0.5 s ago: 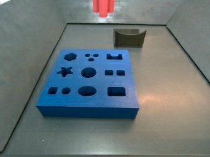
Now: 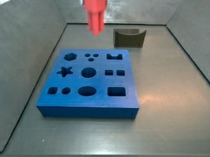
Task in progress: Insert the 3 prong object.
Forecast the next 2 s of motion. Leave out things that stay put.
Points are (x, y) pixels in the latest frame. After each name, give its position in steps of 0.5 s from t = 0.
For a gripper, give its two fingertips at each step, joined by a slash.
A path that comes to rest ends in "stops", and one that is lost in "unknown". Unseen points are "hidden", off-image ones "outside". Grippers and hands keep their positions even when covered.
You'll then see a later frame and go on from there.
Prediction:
red three-prong object: (95, 10) (91, 33) (90, 40) (89, 43) (89, 51)
robot gripper: (82, 6)/(108, 6) (79, 31)/(101, 31) (79, 39)/(100, 38) (79, 43)/(99, 42) (79, 50)/(99, 50)

